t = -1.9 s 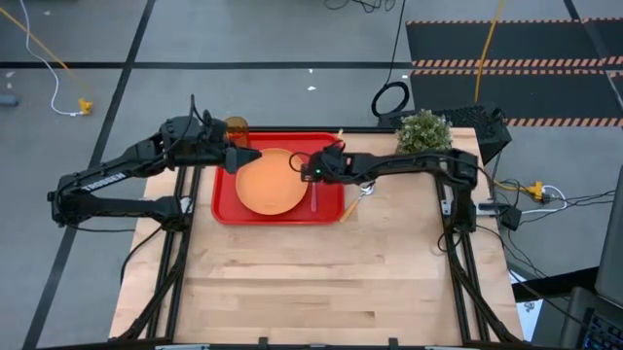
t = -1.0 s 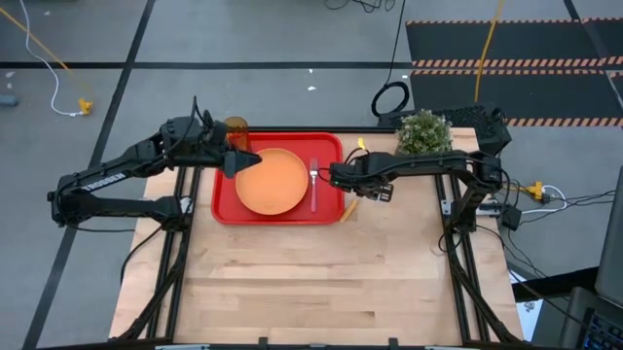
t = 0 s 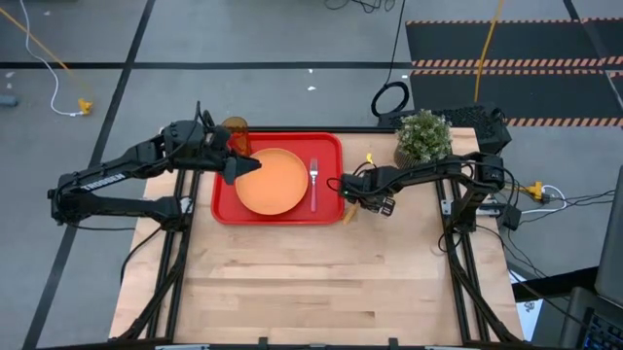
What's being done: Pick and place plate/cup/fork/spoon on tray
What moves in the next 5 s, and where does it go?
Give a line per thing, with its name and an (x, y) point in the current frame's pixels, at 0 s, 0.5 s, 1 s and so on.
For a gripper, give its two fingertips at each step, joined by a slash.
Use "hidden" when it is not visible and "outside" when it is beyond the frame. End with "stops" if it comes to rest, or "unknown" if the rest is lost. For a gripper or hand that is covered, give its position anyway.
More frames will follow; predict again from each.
spoon with orange handle: (359, 203) (363, 203) (359, 195) (348, 183) (335, 169) (327, 162) (325, 177) (327, 179) stops
robot's right gripper: (356, 199)/(366, 203) (362, 200)/(364, 200) (361, 194)/(363, 194) (346, 181)/(348, 182) (333, 163)/(334, 163) (325, 158)/(326, 159) (324, 178)/(325, 178) (325, 180)/(327, 180) stops

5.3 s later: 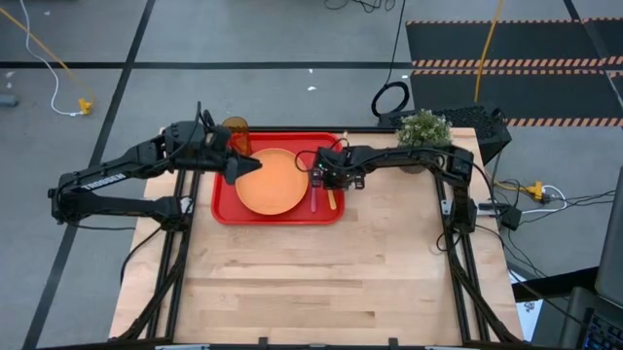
robot's left gripper: (259, 162)/(262, 165) (260, 166)/(262, 170) (260, 168)/(262, 172) (260, 168)/(262, 172) (260, 168)/(262, 172) (261, 170)/(262, 173) (261, 173)/(262, 177) (261, 174)/(262, 180) (262, 167)/(263, 174) (265, 169)/(265, 173) (260, 175)/(260, 175)
robot's right gripper: (326, 187)/(330, 188) (328, 196)/(332, 196) (329, 199)/(333, 198) (327, 203)/(332, 203) (325, 203)/(329, 203) (326, 202)/(331, 203) (326, 198)/(334, 199) (321, 182)/(328, 179) (337, 165)/(340, 158) (363, 167)/(363, 167) (374, 187)/(374, 187)

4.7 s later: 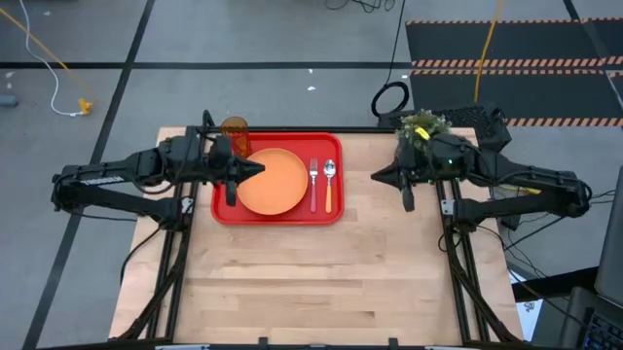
robot's right gripper: (370, 175)/(370, 175) (374, 190)/(374, 190) (379, 198)/(379, 198) (385, 199)/(385, 199) (390, 200)/(390, 200) (390, 199)/(390, 199) (397, 194)/(397, 194) (396, 195)/(396, 195) (396, 201)/(396, 201) (394, 211)/(394, 211) (391, 212)/(391, 212)

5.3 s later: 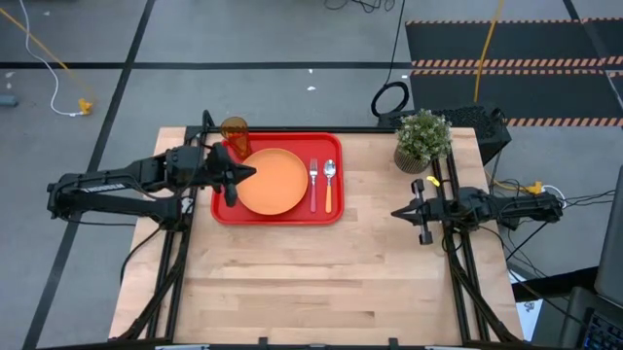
robot's left gripper: (256, 170)/(257, 171) (256, 170)/(257, 171) (256, 170)/(257, 171) (255, 173)/(255, 173) (252, 187)/(252, 187) (248, 203)/(248, 203) (249, 222)/(249, 222) (247, 228)/(247, 228) (241, 221)/(241, 221) (243, 212)/(243, 212) (243, 212)/(243, 212)

